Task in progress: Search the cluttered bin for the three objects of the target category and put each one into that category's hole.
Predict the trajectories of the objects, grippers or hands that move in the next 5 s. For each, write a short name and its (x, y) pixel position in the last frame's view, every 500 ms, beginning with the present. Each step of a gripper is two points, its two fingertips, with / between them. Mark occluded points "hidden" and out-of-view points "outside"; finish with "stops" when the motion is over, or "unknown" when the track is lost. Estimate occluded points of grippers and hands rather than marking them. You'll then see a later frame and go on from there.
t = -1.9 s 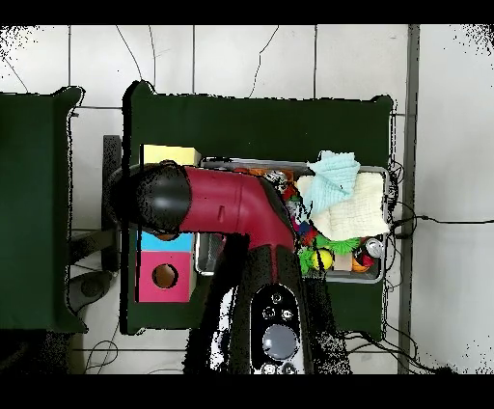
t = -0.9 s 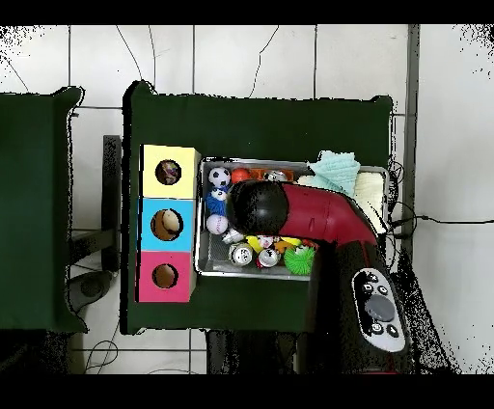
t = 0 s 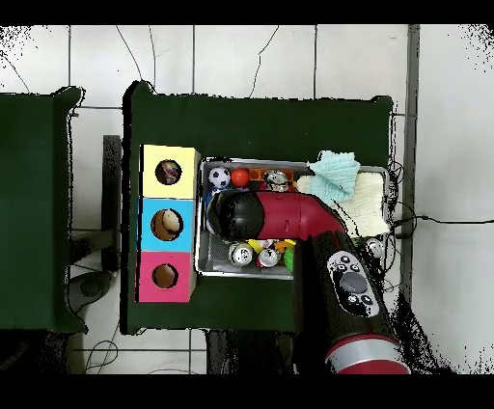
robot gripper: (232, 206)/(232, 229) (232, 211)/(232, 234) (229, 212)/(229, 235) (223, 210)/(223, 233) (223, 212)/(223, 236) (237, 218)/(239, 241) (247, 220)/(249, 243) (246, 223)/(248, 246) (244, 228)/(245, 251) stops

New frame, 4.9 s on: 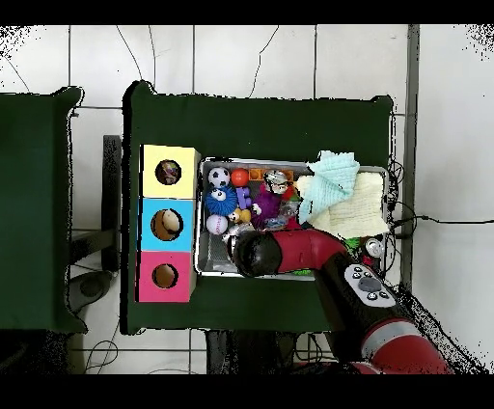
robot gripper: (242, 230)/(243, 253) (243, 229)/(245, 252) (249, 227)/(252, 250) (254, 226)/(257, 249) (255, 224)/(258, 247) (259, 224)/(262, 247) (262, 221)/(263, 245) (265, 222)/(266, 245) (263, 226)/(265, 249) (262, 229)/(264, 252) (262, 230)/(263, 253)

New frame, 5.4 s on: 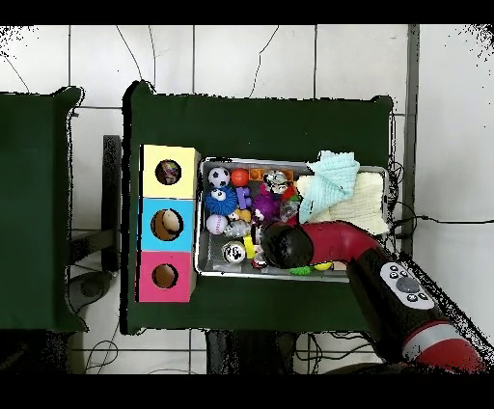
silver drink can: (234, 252) (234, 252) (234, 252) (234, 252) (234, 252) (234, 252) (233, 252) (232, 252) (226, 250) stops
robot gripper: (262, 230)/(263, 253) (267, 231)/(268, 254) (273, 231)/(274, 254) (274, 231)/(275, 254) (275, 231)/(275, 254) (274, 231)/(274, 255) (270, 232)/(271, 255) (258, 234)/(259, 257) (252, 234)/(253, 256) (253, 237)/(254, 252) (255, 240)/(255, 252)

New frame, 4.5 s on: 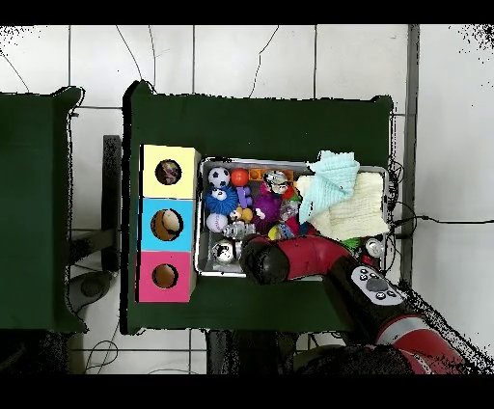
pink and white wrapped candy: hidden hidden hidden (266, 248) (267, 248) (265, 248) (265, 248) (255, 247) hidden hidden hidden
robot gripper: (253, 237)/(254, 252) (255, 240)/(255, 252) (261, 243)/(261, 252) (270, 245)/(270, 253) (271, 245)/(271, 253) (268, 245)/(268, 253) (268, 245)/(268, 253) (259, 243)/(259, 252) (243, 241)/(243, 249) (219, 239)/(219, 247) (206, 238)/(206, 247)

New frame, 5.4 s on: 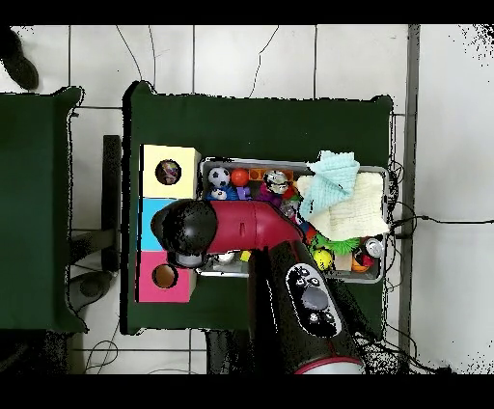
pink and white wrapped candy: hidden hidden (202, 218) (191, 203) (172, 198) (167, 196) (171, 195) (170, 185) (170, 171) (172, 164) (172, 164)
robot gripper: (202, 235)/(202, 244) (202, 227)/(202, 235) (200, 211)/(200, 220) (190, 196)/(190, 205) (172, 192)/(172, 200) (167, 189)/(167, 197) (170, 188)/(170, 196) (169, 178)/(169, 186) (170, 164)/(170, 173) (171, 156)/(171, 165) (171, 156)/(171, 165)

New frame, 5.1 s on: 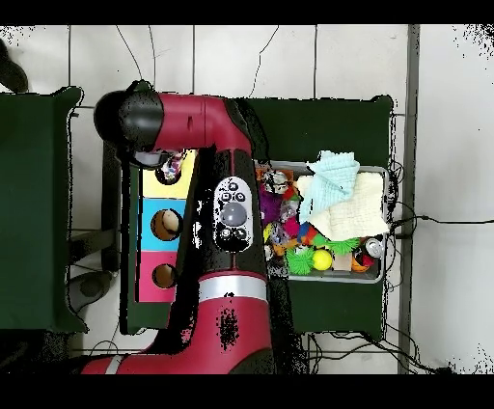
robot gripper: (171, 157)/(171, 165) (172, 166)/(172, 174) (171, 176)/(171, 184) (171, 182)/(171, 190) (170, 183)/(170, 191) (168, 183)/(168, 191) (170, 183)/(170, 191) (168, 182)/(168, 191) (162, 178)/(162, 187) (161, 174)/(161, 182) (164, 171)/(164, 180)

